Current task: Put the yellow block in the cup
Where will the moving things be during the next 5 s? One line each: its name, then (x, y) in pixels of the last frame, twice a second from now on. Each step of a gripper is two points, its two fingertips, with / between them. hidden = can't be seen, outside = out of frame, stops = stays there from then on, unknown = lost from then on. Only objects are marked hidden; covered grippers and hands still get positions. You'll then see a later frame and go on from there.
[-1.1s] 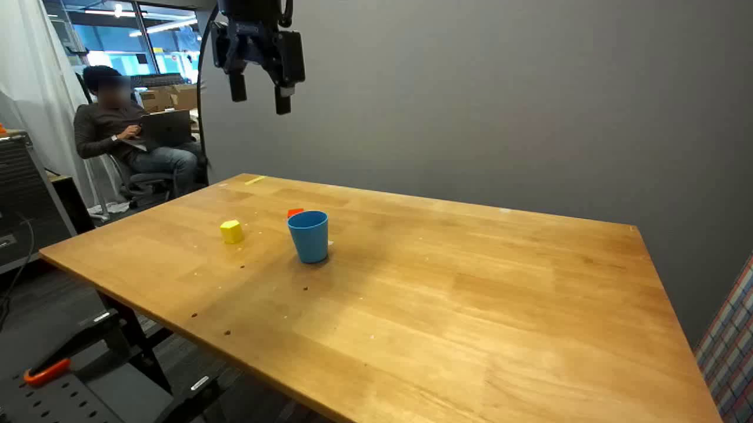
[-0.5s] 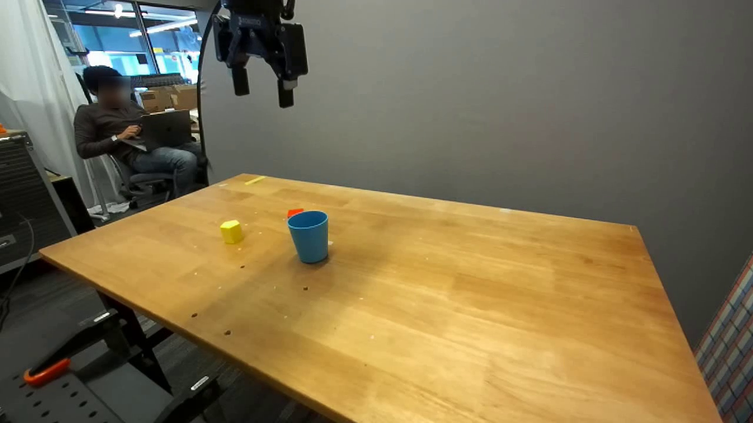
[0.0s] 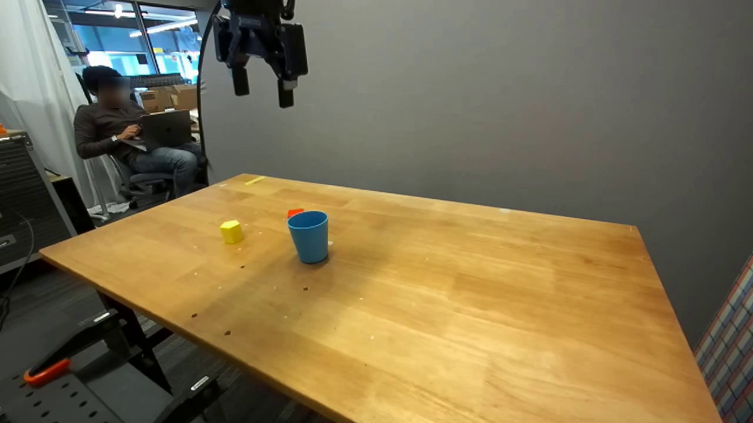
gripper: (286, 107)/(245, 97) (286, 105)/(252, 96) (266, 121)/(241, 116) (260, 159)/(240, 155) (248, 199)/(231, 192) (237, 221)/(222, 211) (246, 228)/(230, 218) (250, 239)/(244, 235) (242, 240)/(241, 240) (248, 235)/(240, 230) (232, 247)/(219, 239)

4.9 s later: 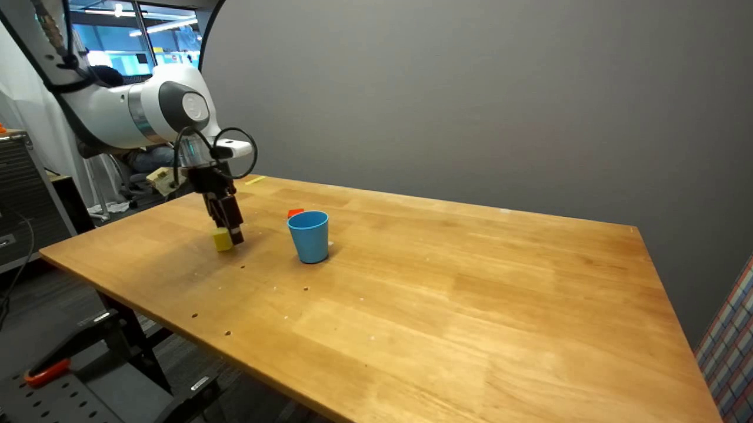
yellow hexagonal block: (222, 240) (224, 237) (229, 228) (263, 180) (291, 171) (303, 181) (298, 201) (295, 211) hidden hidden hidden
gripper: (239, 242)/(226, 234) (223, 247)/(214, 241) (229, 239)/(221, 234) (264, 186)/(256, 182) (292, 171)/(287, 168) (304, 191)/(302, 186) (289, 221)/(289, 214) (295, 216)/(293, 209) (300, 213)/(297, 203) (291, 210)/(283, 196) (259, 181)/(237, 174)

